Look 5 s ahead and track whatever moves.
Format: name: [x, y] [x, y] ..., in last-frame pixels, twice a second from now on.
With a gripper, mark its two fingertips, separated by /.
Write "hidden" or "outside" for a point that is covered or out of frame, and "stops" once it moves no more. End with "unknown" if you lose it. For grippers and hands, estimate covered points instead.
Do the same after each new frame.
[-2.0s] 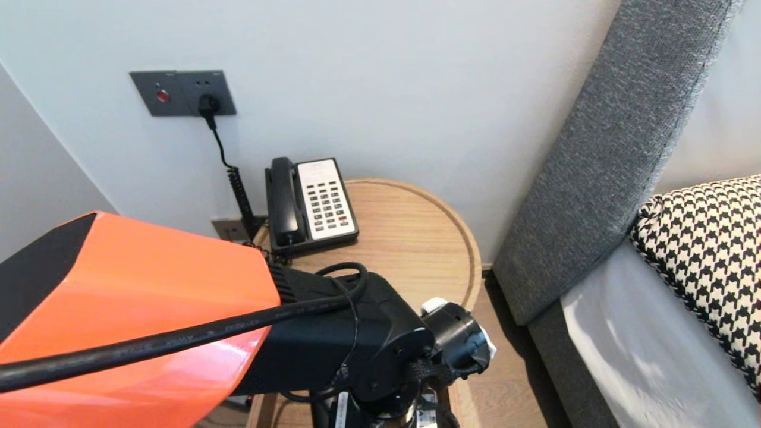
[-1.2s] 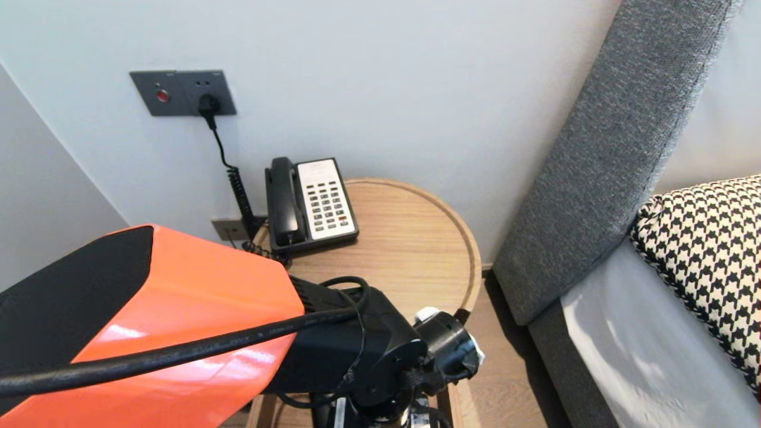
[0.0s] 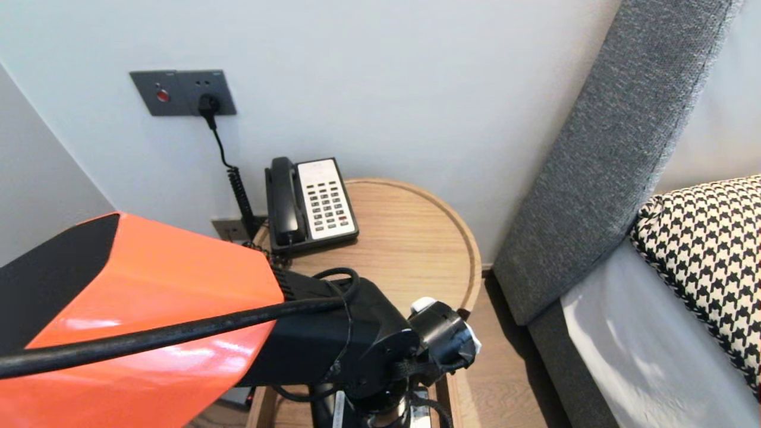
white round device: hidden hidden hidden [372, 409] [368, 387] [361, 354] [355, 321] [358, 314] [363, 316] [369, 317] [370, 317]
robot's left gripper: [359, 427]/outside [354, 424]/[413, 426] outside [351, 416]/[419, 421] [322, 341]/[385, 337] [309, 308]/[366, 298] [326, 306]/[379, 297] [338, 315]/[390, 308] [344, 317]/[396, 310] [344, 314]/[402, 306] [342, 294]/[408, 281]

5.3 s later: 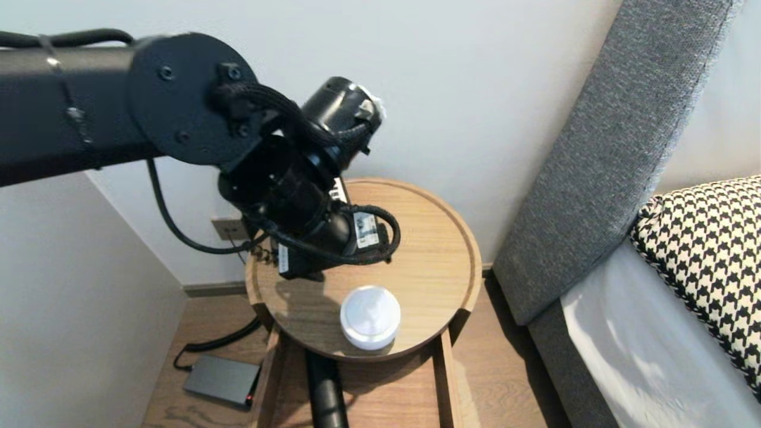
robot's left gripper: [324, 276]/[388, 260] [286, 289]/[290, 288] [264, 396]/[266, 395] outside outside/[317, 427] [289, 423]/[348, 410] [291, 408]/[356, 393] [295, 397]/[359, 383] [295, 403]/[361, 391] [298, 408]/[364, 397] [307, 418]/[375, 411]

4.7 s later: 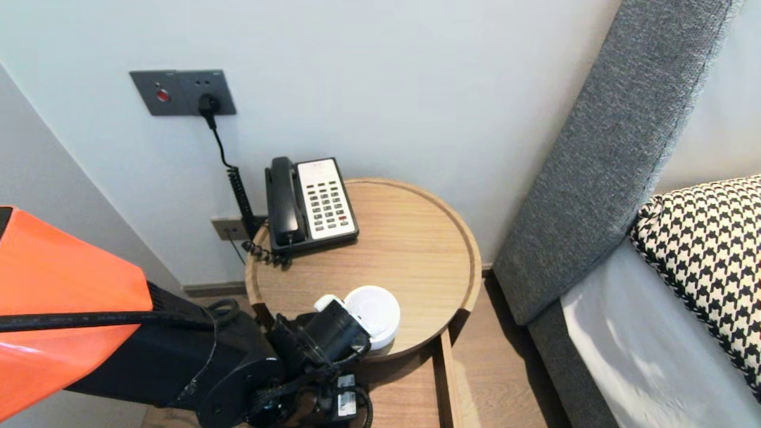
robot's left gripper: [301, 412]/[368, 402] [307, 418]/[375, 412] [312, 420]/[366, 415] [325, 418]/[351, 416] [335, 412]/[336, 412] [330, 407]/[332, 407] [325, 385]/[327, 385] [327, 391]/[328, 390] [310, 405]/[343, 395] [309, 401]/[362, 385] [311, 402]/[371, 384]

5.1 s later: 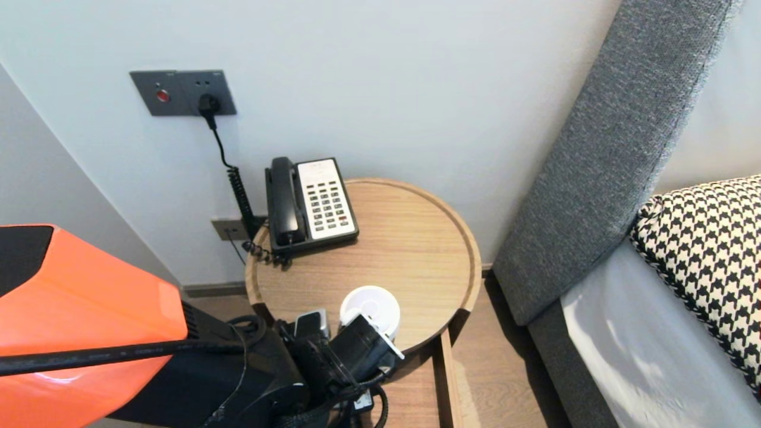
robot's left gripper: [311, 403]/[371, 385] [309, 407]/[372, 389] [309, 410]/[372, 392] [325, 405]/[357, 395] [326, 401]/[355, 393] [321, 398]/[351, 390] [321, 390]/[352, 383] [319, 393]/[350, 384] [328, 408]/[360, 394] [328, 417]/[362, 402] outside/[361, 425]

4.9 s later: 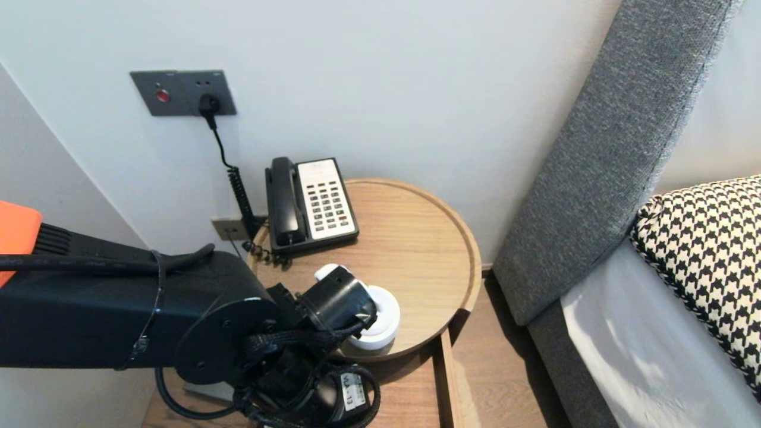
black remote control: hidden hidden hidden hidden hidden [257, 424] [246, 395] [251, 360] [274, 348] [296, 342] [315, 338]
robot's left gripper: outside/[361, 424] outside/[362, 427] outside outside outside outside [219, 395]/[269, 373] [236, 339]/[280, 328] [264, 335]/[304, 327] [287, 330]/[323, 323] [302, 329]/[335, 322]

